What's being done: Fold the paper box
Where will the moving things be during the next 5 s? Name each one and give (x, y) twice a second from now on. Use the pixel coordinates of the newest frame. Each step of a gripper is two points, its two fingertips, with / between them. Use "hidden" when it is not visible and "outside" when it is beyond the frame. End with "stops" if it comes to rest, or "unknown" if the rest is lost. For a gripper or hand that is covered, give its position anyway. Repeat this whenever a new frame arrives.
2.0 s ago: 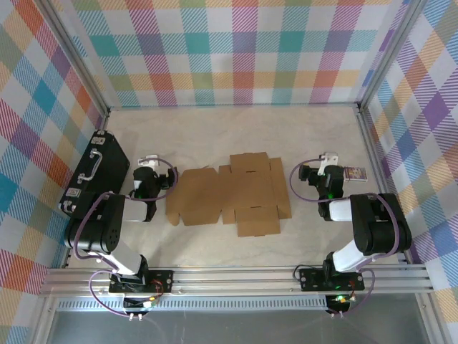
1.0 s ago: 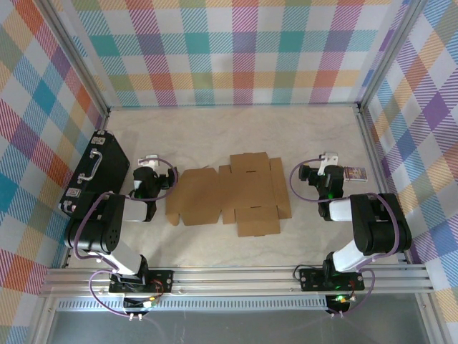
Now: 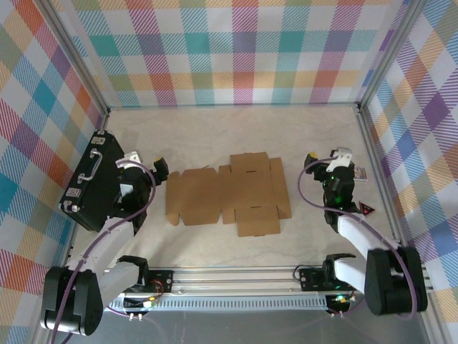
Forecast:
brown cardboard box blank: (232, 194) (232, 194) (232, 194) (230, 194) (228, 193) (224, 193) (219, 195) (217, 194) (217, 192) (220, 190) (226, 181)
robot's left gripper: (133, 168)/(158, 160) (163, 175)/(182, 170) (184, 200)/(204, 197) (184, 202)/(204, 199) (183, 203)/(203, 201) (184, 201)/(204, 198) (186, 197)/(205, 195) (182, 198)/(200, 195) (186, 195)/(201, 192) (186, 193)/(201, 191) (180, 183)/(198, 181)
robot's right gripper: (314, 154)/(340, 159) (298, 155)/(318, 163) (281, 176)/(295, 185) (275, 177)/(287, 186) (270, 180)/(280, 187) (269, 179)/(274, 183) (264, 182)/(270, 186) (265, 175)/(274, 180) (255, 182)/(263, 186) (254, 182)/(258, 184) (257, 176)/(258, 177)

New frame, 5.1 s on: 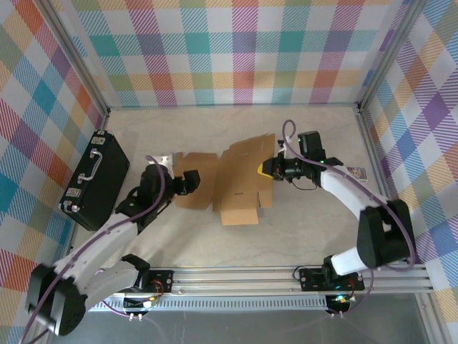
brown cardboard box blank: (227, 179) (258, 149) (258, 145) (258, 143) (258, 143) (259, 148) (260, 158) (257, 164) (254, 164) (253, 160) (248, 160)
robot's left gripper: (176, 174)/(196, 173) (183, 143)/(204, 154) (211, 148)/(223, 179) (232, 146)/(243, 176) (233, 142)/(242, 158) (234, 149)/(234, 150) (228, 149)/(228, 150) (225, 155)/(225, 156) (209, 148)/(209, 149) (205, 149)/(205, 150) (199, 153)/(199, 153)
robot's right gripper: (259, 171)/(259, 171) (271, 138)/(271, 138) (270, 126)/(270, 127) (269, 123)/(269, 124) (269, 122)/(269, 123) (265, 110)/(269, 125) (268, 129)/(280, 110) (268, 163)/(273, 137) (293, 169)/(313, 127) (291, 167)/(308, 149) (296, 149)/(320, 133)

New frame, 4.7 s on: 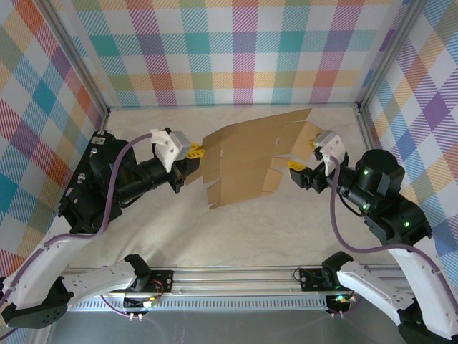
brown cardboard box blank: (250, 158) (246, 162) (245, 161) (249, 165) (250, 179) (248, 190) (248, 194) (248, 200) (250, 205) (250, 208) (245, 210)
robot's left gripper: (203, 149)/(203, 150) (198, 154)/(198, 154) (199, 149)/(199, 150) (195, 149)/(195, 149) (213, 147)/(213, 148) (216, 160)/(217, 160) (218, 169)/(218, 169) (220, 176)/(220, 176) (221, 177)/(221, 177) (222, 177)/(222, 178) (218, 177)/(218, 177)
robot's right gripper: (290, 160)/(309, 143) (289, 150)/(307, 135) (290, 148)/(291, 146) (292, 157)/(294, 156) (283, 158)/(284, 158) (277, 164)/(277, 163) (274, 169)/(276, 169) (274, 174)/(277, 173) (270, 174)/(279, 171) (276, 172)/(293, 167) (271, 175)/(285, 168)

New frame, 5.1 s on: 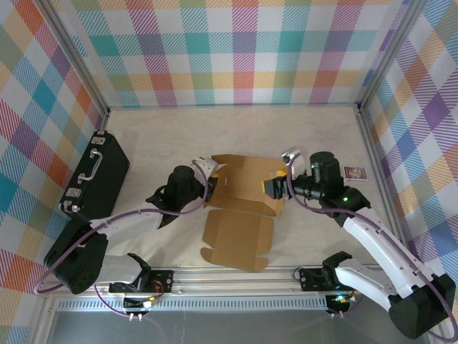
robot's left gripper: (216, 175)/(217, 175) (208, 174)/(208, 174) (211, 177)/(211, 178) (212, 177)/(212, 178) (198, 173)/(215, 184) (196, 162)/(215, 176) (199, 161)/(216, 175) (190, 158)/(208, 170) (194, 155)/(210, 168) (193, 156)/(209, 168) (186, 157)/(206, 167)
robot's right gripper: (263, 182)/(277, 174) (242, 189)/(255, 176) (241, 168)/(245, 149) (238, 167)/(239, 160) (240, 166)/(240, 166) (240, 166)/(240, 166) (239, 162)/(239, 161) (243, 163)/(243, 162) stops

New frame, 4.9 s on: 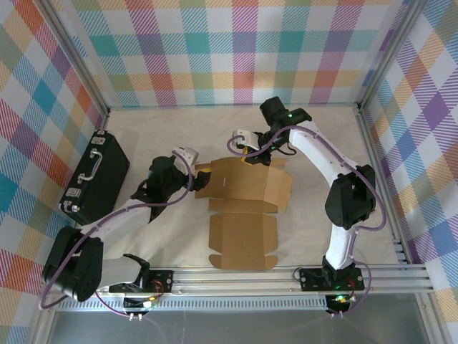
robot's left gripper: (188, 158)/(207, 169) (188, 151)/(206, 160) (210, 153)/(223, 161) (224, 165)/(233, 172) (230, 172)/(239, 179) (206, 183)/(219, 191) (198, 209)/(213, 208) (202, 212)/(214, 210) (206, 210)/(216, 208) (220, 209)/(229, 209) (224, 211)/(235, 212)

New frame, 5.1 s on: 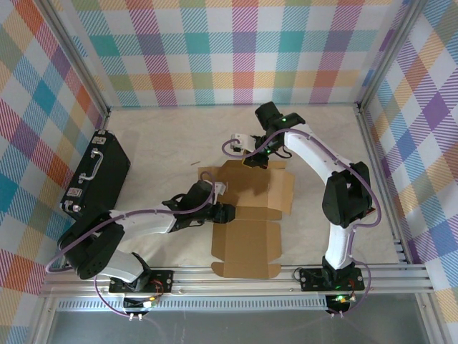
robot's left gripper: (223, 211)/(234, 213) (210, 201)/(225, 204) (179, 191)/(198, 191) (193, 179)/(210, 186) (200, 181)/(209, 185) (207, 181)/(208, 182) (206, 178)/(207, 178) (207, 175)/(207, 175) stops
robot's right gripper: (244, 164)/(244, 164) (244, 161)/(244, 161) (243, 161)/(243, 160) (242, 163)/(242, 163) (241, 164)/(241, 164) (240, 167)/(240, 167) (238, 167)/(238, 165) (238, 183)/(236, 169) (234, 173)/(236, 146) (240, 155)/(251, 145) (245, 168)/(254, 162)

